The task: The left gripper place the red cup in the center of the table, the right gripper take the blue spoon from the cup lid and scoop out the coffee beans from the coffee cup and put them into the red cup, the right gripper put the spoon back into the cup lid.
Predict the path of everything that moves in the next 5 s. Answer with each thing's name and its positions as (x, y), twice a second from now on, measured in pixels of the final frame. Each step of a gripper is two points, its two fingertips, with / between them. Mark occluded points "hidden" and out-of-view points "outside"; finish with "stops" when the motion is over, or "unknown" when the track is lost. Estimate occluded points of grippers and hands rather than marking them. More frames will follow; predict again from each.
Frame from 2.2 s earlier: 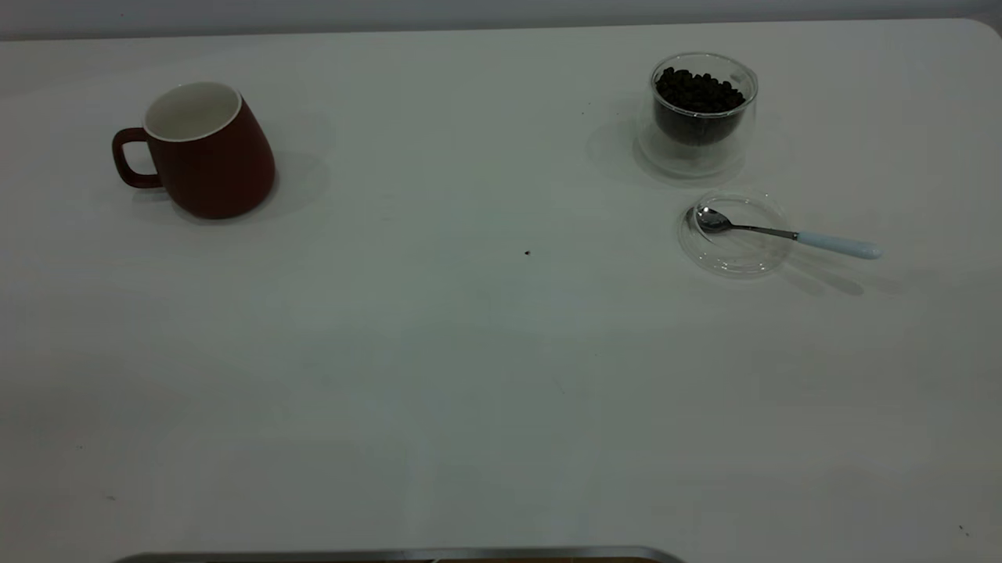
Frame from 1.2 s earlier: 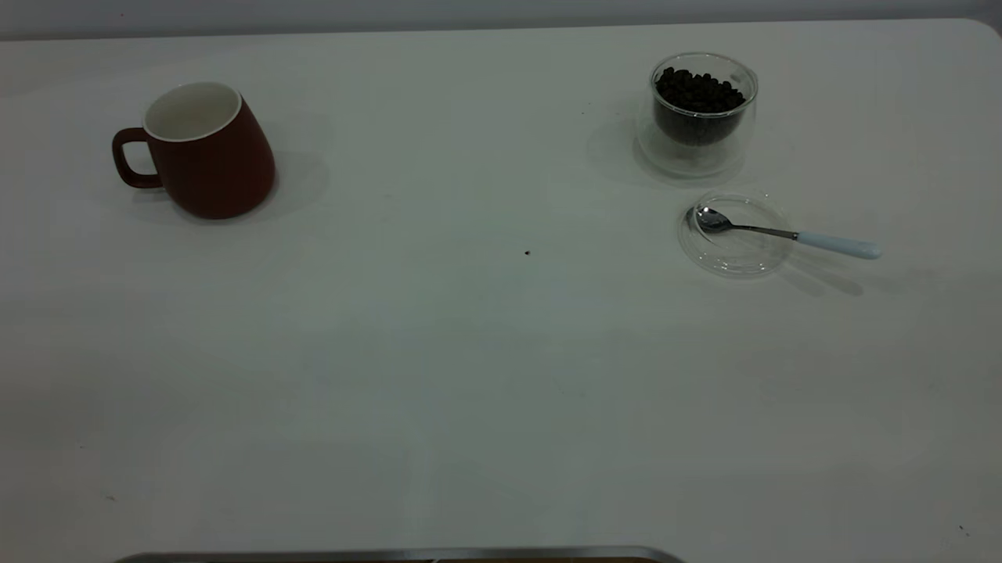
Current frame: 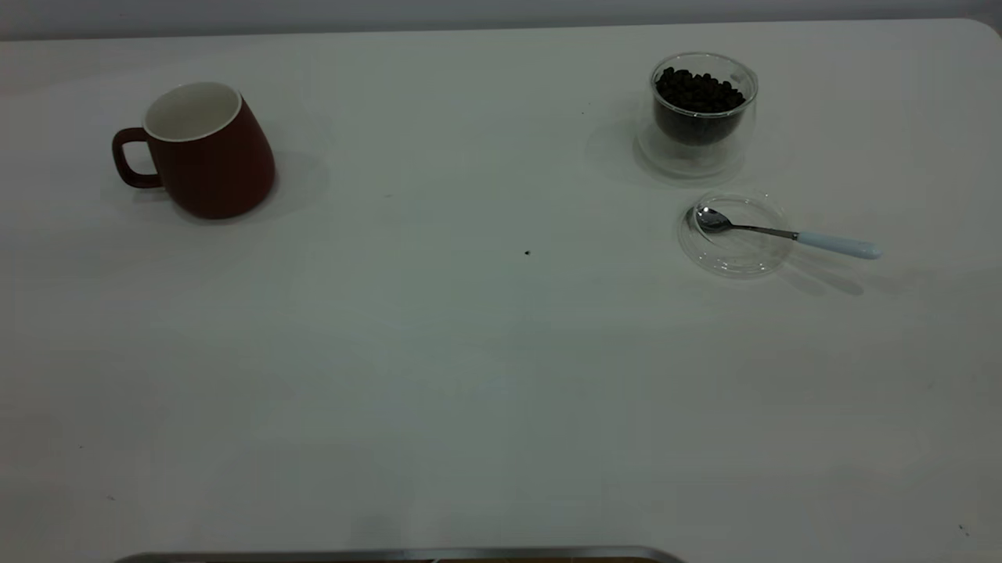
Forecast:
red mug: (202, 150) (202, 150) (202, 150) (202, 150) (202, 150) (202, 150) (211, 145) (285, 141) (396, 158) (455, 170) (479, 175)
robot's left gripper: outside outside outside (28, 43)/(25, 85) (65, 91)/(61, 136) (96, 118)/(92, 164) (152, 117)/(148, 162) (240, 99)/(226, 146) (358, 110)/(338, 158) (435, 112)/(426, 163) outside

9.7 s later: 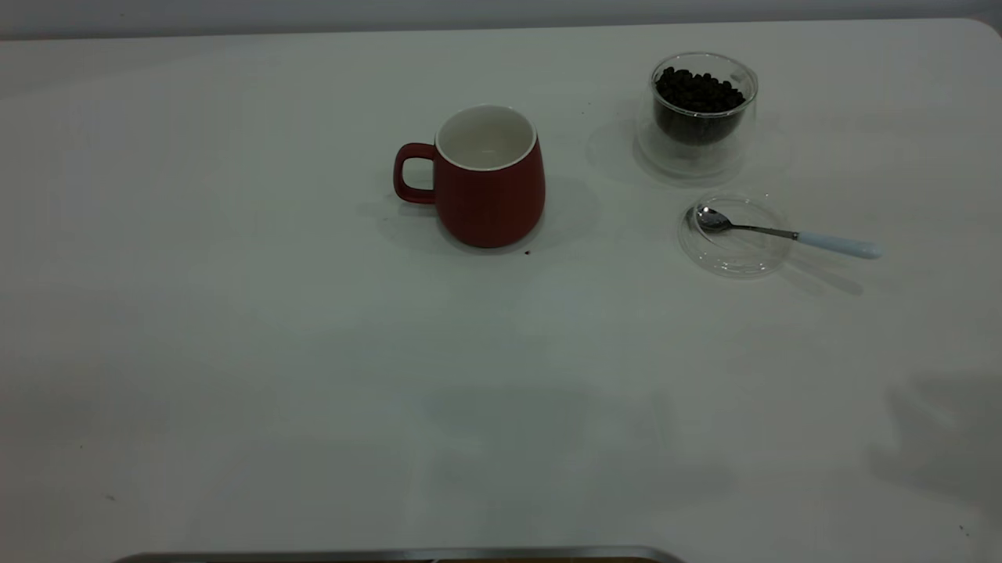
robot's right gripper: outside (954, 151)/outside (933, 160)/(985, 212) (885, 229)/(923, 284) (859, 232)/(887, 283) (852, 224)/(878, 274) (842, 219)/(867, 268) (821, 234)/(844, 282) (824, 239)/(840, 272) (831, 255)/(842, 275) (830, 247)/(842, 268)

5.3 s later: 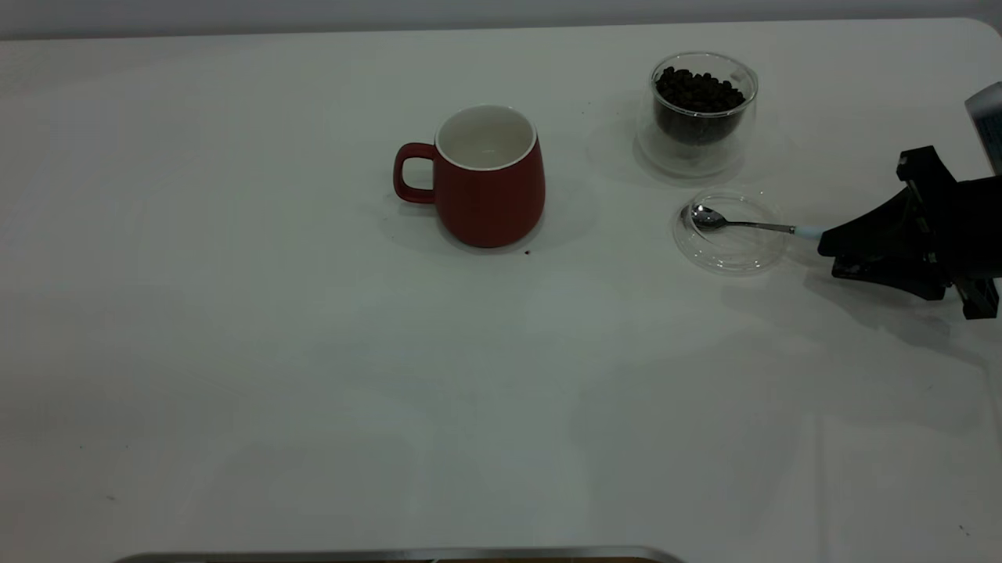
blue-handled spoon: (783, 228) (783, 227) (779, 219) (778, 209) (795, 184) (822, 144) (834, 82) (823, 39) (801, 55) (773, 86) (757, 100)
spoonful of coffee beans: (705, 95) (705, 95) (705, 95) (705, 95) (705, 95) (705, 95) (705, 95) (705, 95) (710, 96) (701, 102) (686, 106)
robot's right gripper: (830, 247)/(842, 268) (828, 233)/(843, 261) (831, 228)/(840, 245) (827, 216)/(831, 226) (854, 204)/(859, 213) (891, 158)/(897, 168) (928, 53)/(934, 63) (873, 29)/(883, 33) (836, 54)/(847, 56) (807, 87)/(816, 90) (790, 102)/(798, 108)

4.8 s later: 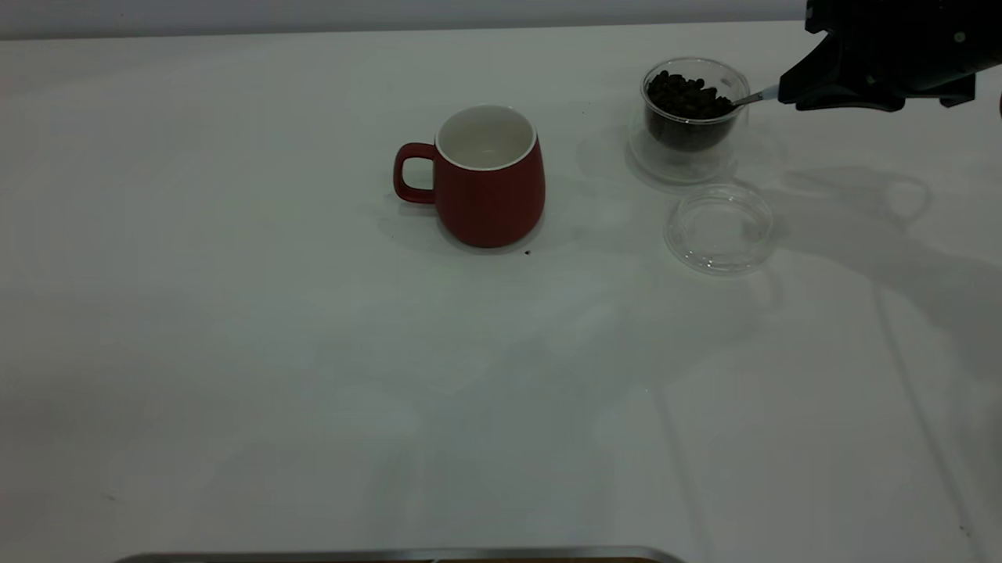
blue-handled spoon: (758, 99) (756, 100) (762, 70) (759, 59) (737, 59) (697, 37) (611, 63) (577, 86) (566, 96) (597, 98) (665, 102)
spoonful of coffee beans: (687, 106) (684, 105) (681, 78) (678, 67) (651, 62) (609, 37) (524, 67) (496, 99) (485, 119) (485, 127) hidden
robot's right gripper: (792, 93)/(801, 98) (801, 92)/(808, 100) (806, 66)/(811, 75) (818, 53)/(822, 63) (792, 51)/(794, 63) (777, 33)/(778, 46) (673, 59)/(676, 72) (612, 84)/(618, 93) (620, 90)/(626, 94) (621, 93)/(627, 93) (640, 42)/(648, 44)

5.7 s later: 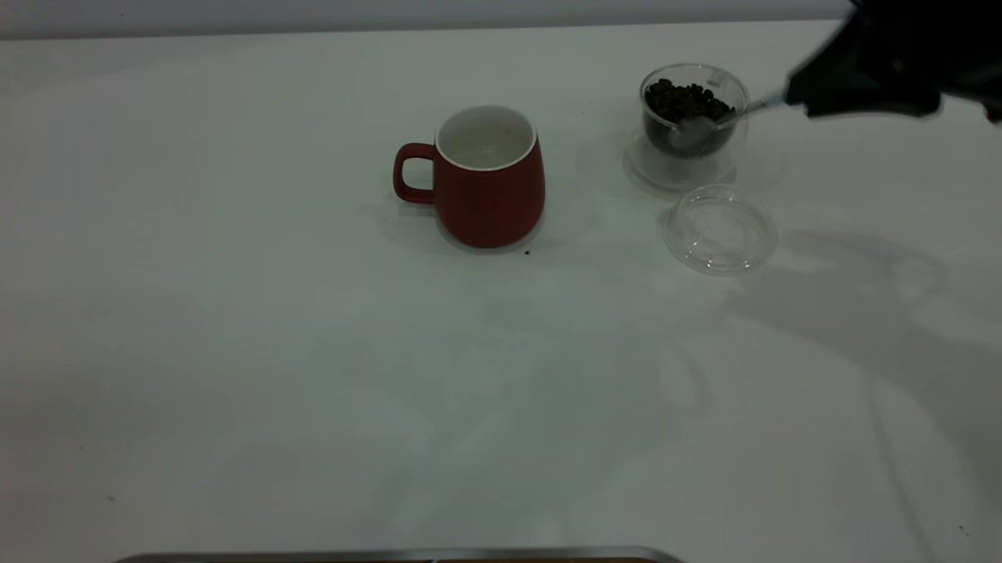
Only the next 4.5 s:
blue-handled spoon: (758, 106) (806, 153) (808, 194) (789, 200) (770, 206) (762, 206) (763, 217) (764, 229) stops
robot's right gripper: (806, 102)/(817, 110) (854, 143)/(864, 152) (859, 186)/(867, 196) (836, 193)/(843, 203) (812, 202)/(819, 212) (807, 204)/(813, 214) (813, 210)/(831, 236) (815, 218)/(846, 257) (822, 241)/(860, 287) (887, 186)/(938, 229)

